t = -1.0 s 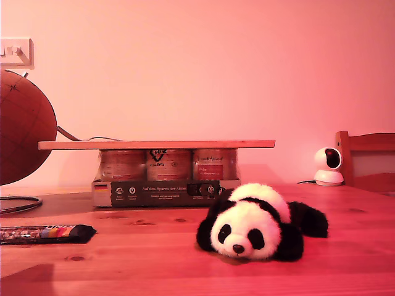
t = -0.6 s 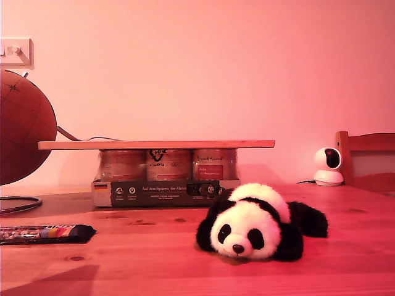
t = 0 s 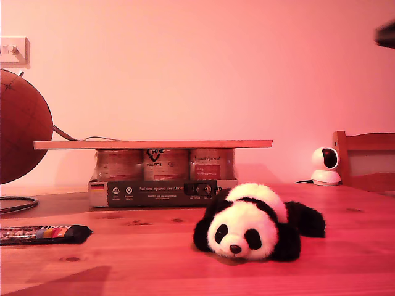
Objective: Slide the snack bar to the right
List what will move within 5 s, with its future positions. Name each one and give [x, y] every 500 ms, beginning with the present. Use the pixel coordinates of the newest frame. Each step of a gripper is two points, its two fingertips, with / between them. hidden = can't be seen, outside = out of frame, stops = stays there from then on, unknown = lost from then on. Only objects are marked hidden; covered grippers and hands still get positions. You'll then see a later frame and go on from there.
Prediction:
wrapped snack bar: [30, 235] [30, 235] [30, 235] [30, 235] [30, 235] [30, 235] [31, 235] [47, 237] [59, 237] [72, 237] [82, 237]
left gripper: outside outside outside outside outside [0, 223]/[5, 221] [0, 235]/[4, 233] [18, 238]/[24, 238] [23, 236]/[42, 235] [46, 233]/[68, 225] [70, 230]/[91, 221]
right gripper: [376, 41]/[376, 33] [356, 72]/[354, 63] stops

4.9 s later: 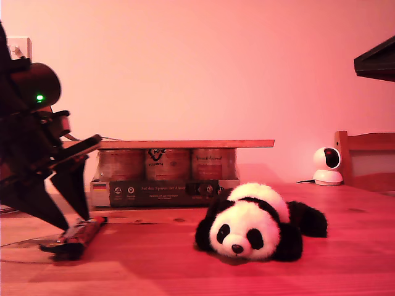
wrapped snack bar: [77, 237] [100, 236] [122, 236] [148, 236] [172, 236] stops
left gripper: [66, 229]/[87, 220] [86, 233]/[108, 224] [106, 237]/[129, 227] [133, 234]/[154, 224] [155, 232]/[176, 221] [145, 224]/[161, 214] [107, 170]/[119, 163] [69, 116]/[76, 112] outside outside outside
right gripper: [356, 72]/[354, 62] [356, 71]/[354, 61] [356, 70]/[354, 60] [355, 65]/[353, 56] [354, 63]/[353, 53] [354, 63]/[353, 53] outside outside outside outside outside

